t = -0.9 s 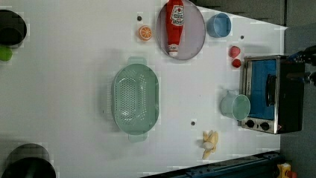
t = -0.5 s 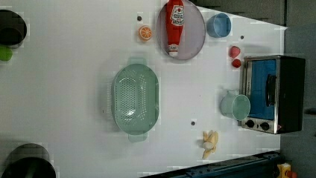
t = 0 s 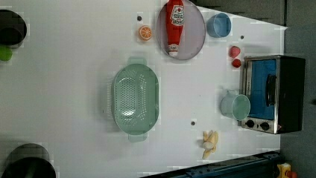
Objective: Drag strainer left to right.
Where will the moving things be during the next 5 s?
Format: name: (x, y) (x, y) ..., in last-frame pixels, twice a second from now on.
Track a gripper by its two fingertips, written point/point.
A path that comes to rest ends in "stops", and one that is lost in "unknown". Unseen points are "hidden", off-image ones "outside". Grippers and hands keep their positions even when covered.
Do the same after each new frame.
green oval strainer: (135, 99) (135, 99) (135, 99) (136, 99) (136, 99) (137, 99) (142, 98) (154, 99) (165, 99) (181, 96) (196, 94)
black two-finger gripper: outside outside (139, 95)/(151, 120) (136, 95)/(144, 119) (135, 91)/(139, 115) (141, 85)/(145, 109) (148, 83)/(151, 107) (159, 85)/(162, 108) (170, 86)/(172, 107) (184, 84)/(187, 105) (201, 82)/(203, 103)

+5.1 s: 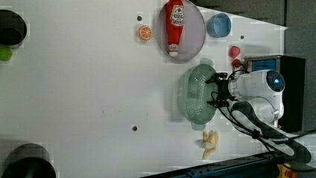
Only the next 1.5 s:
green oval strainer: (200, 94) (207, 95) (213, 96) (213, 96)
black two-finger gripper: (205, 82)/(207, 103) (210, 83)/(213, 103) (216, 85)/(219, 104) (230, 89)/(238, 111)

